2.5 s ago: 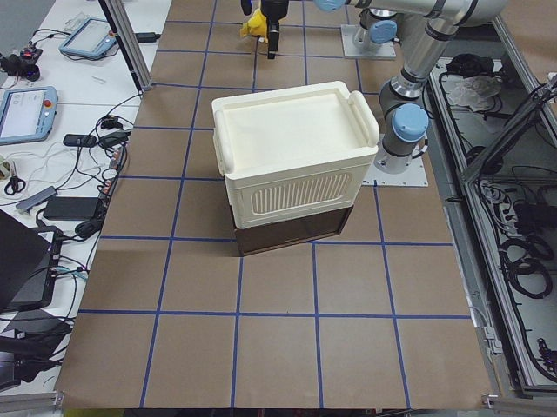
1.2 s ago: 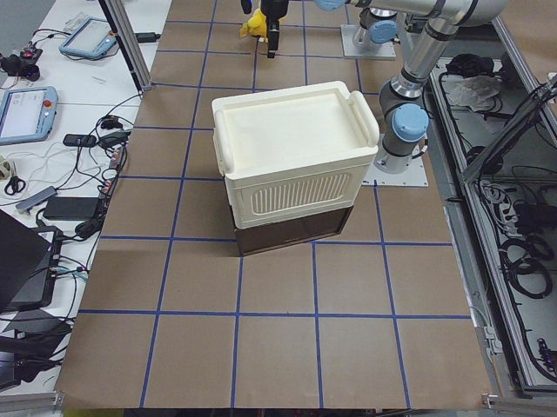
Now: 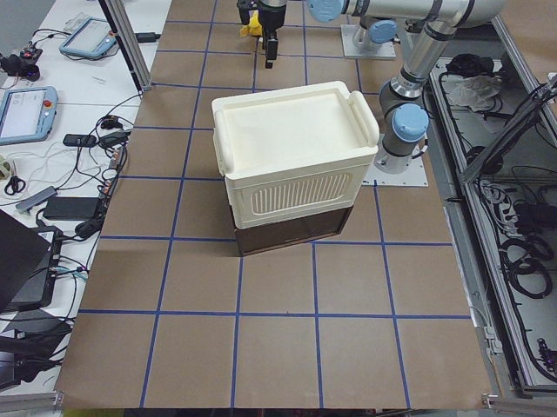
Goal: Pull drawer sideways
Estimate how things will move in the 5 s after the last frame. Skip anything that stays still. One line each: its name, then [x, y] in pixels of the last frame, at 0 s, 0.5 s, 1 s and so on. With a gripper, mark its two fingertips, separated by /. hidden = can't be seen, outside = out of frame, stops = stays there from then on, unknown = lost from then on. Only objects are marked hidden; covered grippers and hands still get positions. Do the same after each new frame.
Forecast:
robot's left gripper: [269, 69]/[266, 52] [283, 103]/[279, 96] [277, 120]/[277, 121] [268, 132]/[273, 137] [266, 138]/[273, 145] [266, 144]/[273, 153] [269, 148]/[274, 155] [271, 152]/[273, 155] stops

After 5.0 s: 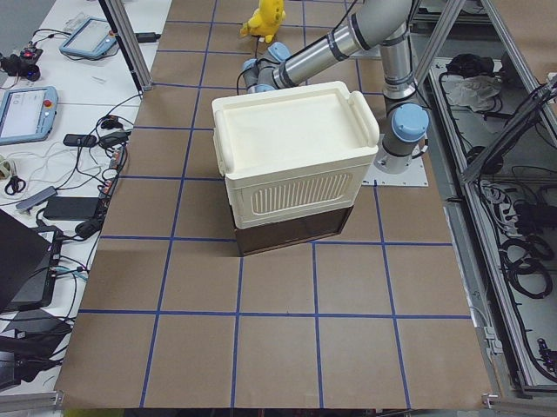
robot's left gripper: [270, 149]/[271, 151] [269, 147]/[270, 149] [267, 142]/[269, 145] [266, 137]/[268, 140] [266, 134]/[268, 137] [266, 133]/[267, 136] [264, 131]/[266, 133] [264, 127]/[266, 130] [264, 125]/[266, 128] [264, 122]/[267, 127] [259, 106]/[264, 115]

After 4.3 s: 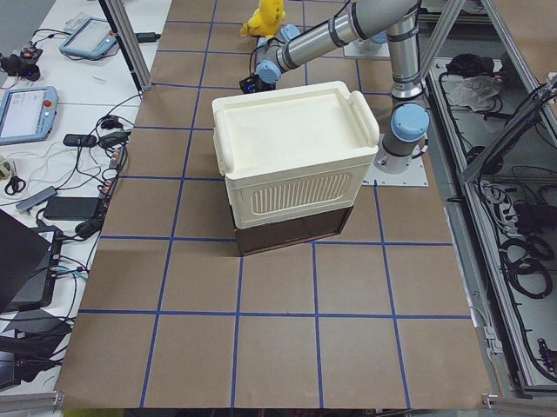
robot's left gripper: [264, 124]/[266, 127] [260, 114]/[265, 123] [263, 95]/[265, 99] [275, 69]/[272, 64] [278, 68]/[272, 56] [271, 69]/[267, 55] [271, 69]/[266, 55] [271, 69]/[267, 54] [271, 69]/[267, 55] [270, 70]/[268, 55] [270, 67]/[270, 50]

